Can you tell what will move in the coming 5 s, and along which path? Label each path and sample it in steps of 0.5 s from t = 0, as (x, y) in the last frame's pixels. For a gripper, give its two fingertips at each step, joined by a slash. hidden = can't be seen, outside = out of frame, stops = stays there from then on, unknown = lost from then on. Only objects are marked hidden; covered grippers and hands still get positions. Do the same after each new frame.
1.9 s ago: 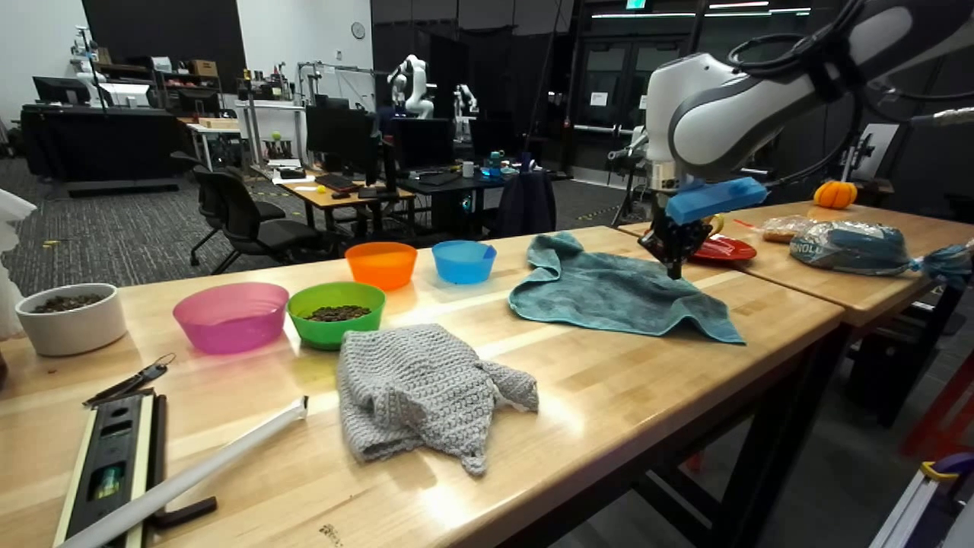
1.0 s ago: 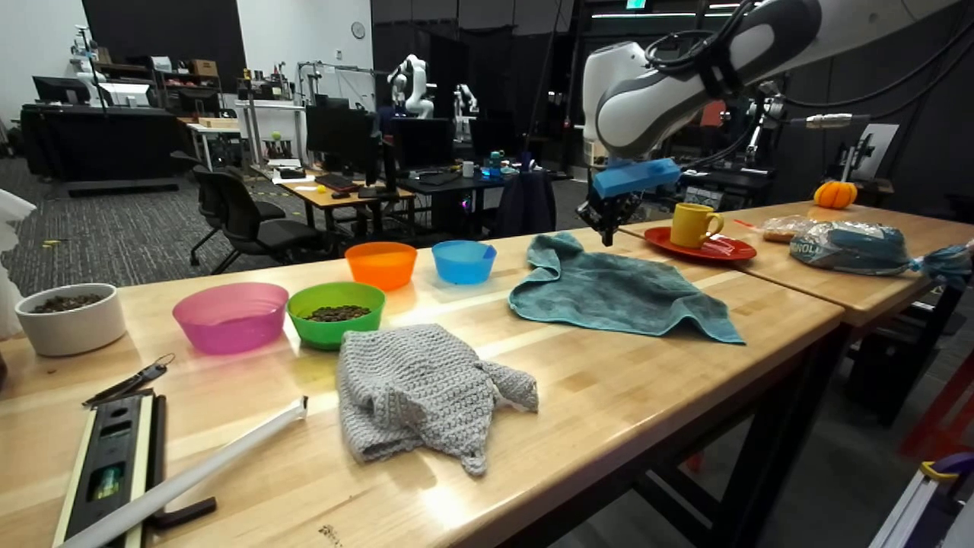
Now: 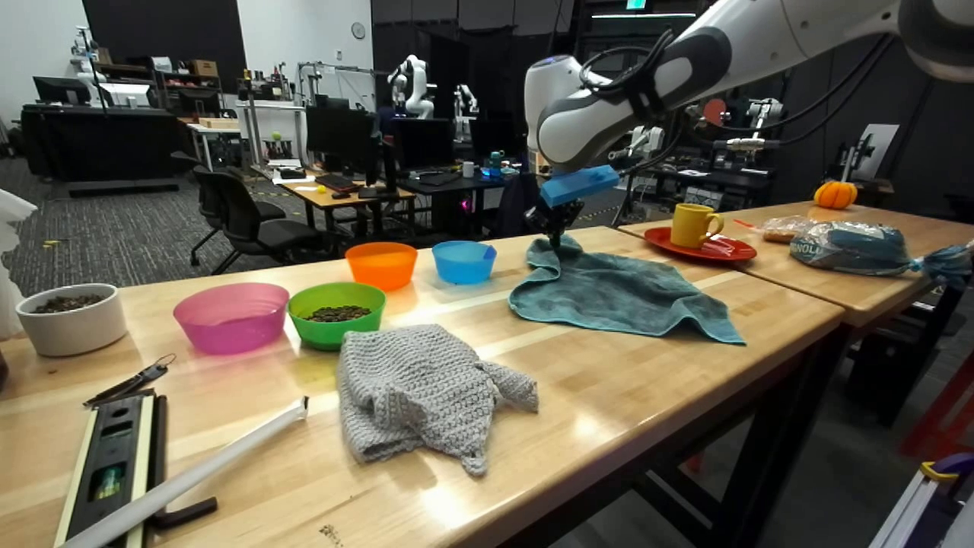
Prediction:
teal towel: (615, 291) (615, 291) (615, 291) (611, 290) (598, 286) stops
gripper: (556, 245)/(555, 245) (541, 251)/(541, 251) (539, 259)/(539, 259) (528, 255)/(528, 255) (510, 250)/(510, 250) (506, 239)/(506, 239) (535, 226)/(535, 226) (582, 243)/(582, 243) (618, 269)/(618, 269) (650, 277)/(650, 278) (674, 301)/(673, 302)

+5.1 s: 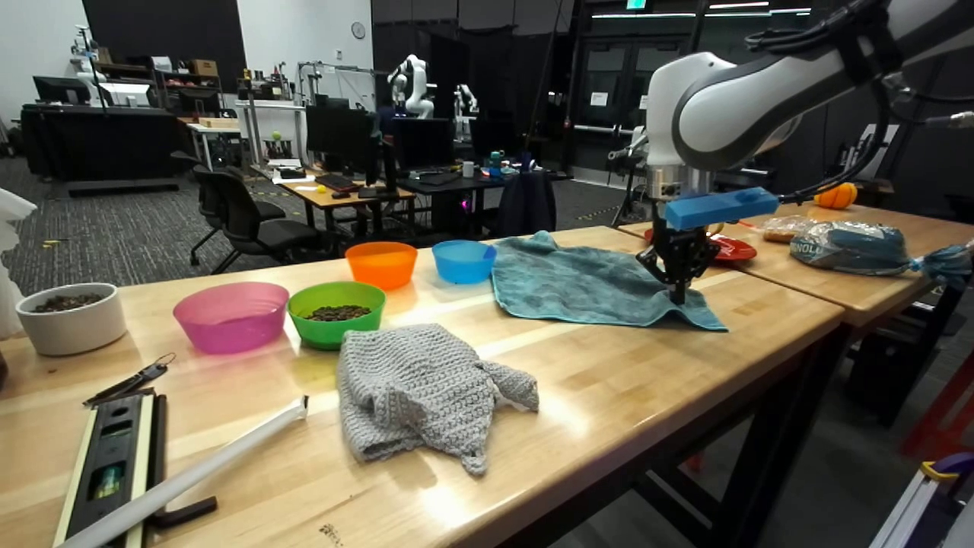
teal towel: (595, 285) (596, 285) (599, 285) (604, 287) (609, 289) stops
gripper: (677, 304)/(676, 304) (685, 319)/(685, 320) (698, 324)/(697, 324) (723, 330)/(722, 330) (709, 322)/(709, 322) (698, 288)/(697, 288) (671, 259)/(670, 260) (647, 258)/(646, 258) (633, 260)/(632, 260) (642, 258)/(642, 258) (661, 259)/(660, 259)

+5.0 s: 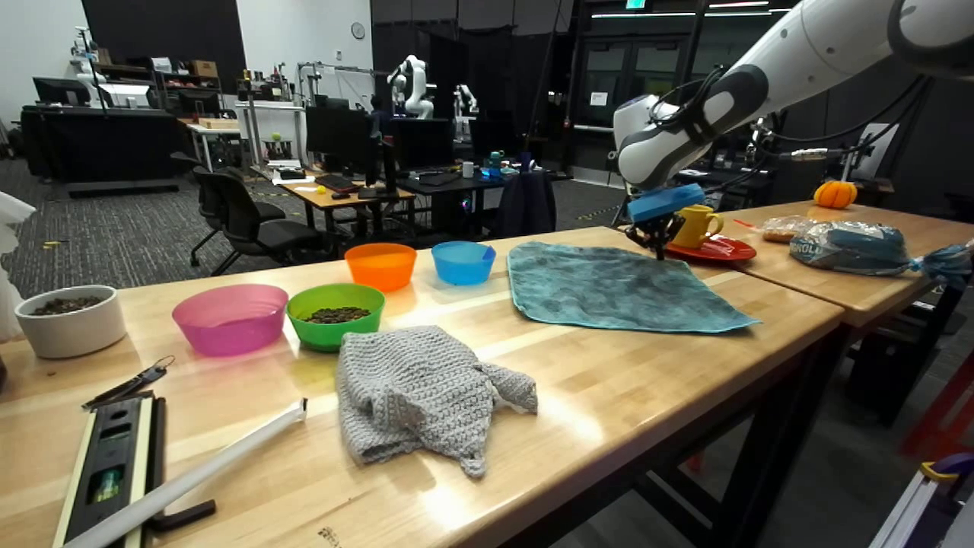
gripper: (661, 259)/(660, 259) (647, 248)/(646, 248) (653, 245)/(653, 245) (681, 275)/(680, 275) (716, 297)/(716, 297) (737, 320)/(737, 320) (745, 329)/(744, 329) (760, 331)/(759, 331) (768, 327)/(768, 328) (757, 316)/(756, 316) (740, 309)/(740, 309)

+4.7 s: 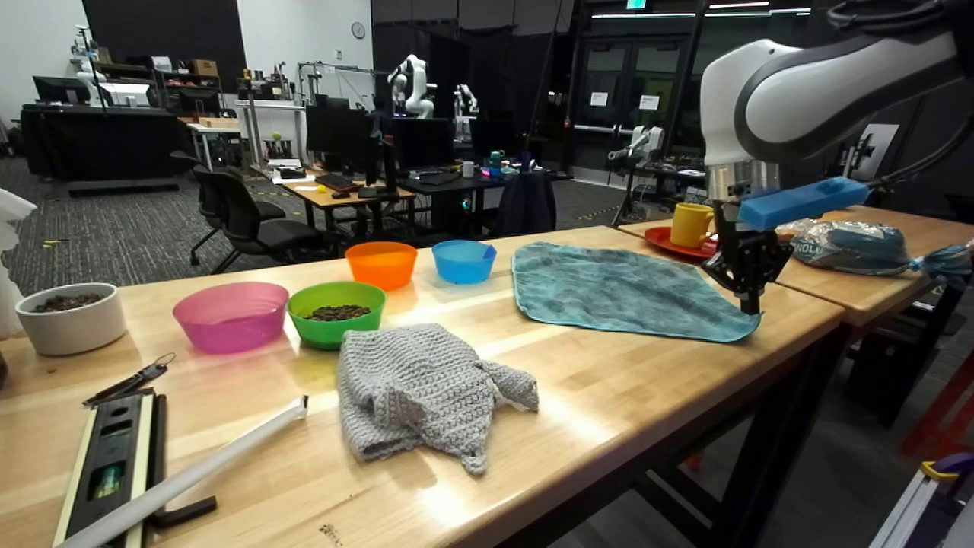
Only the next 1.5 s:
gripper: (749, 314)/(749, 314) (740, 306)/(740, 307) (744, 295)/(744, 295) (744, 288)/(743, 288)

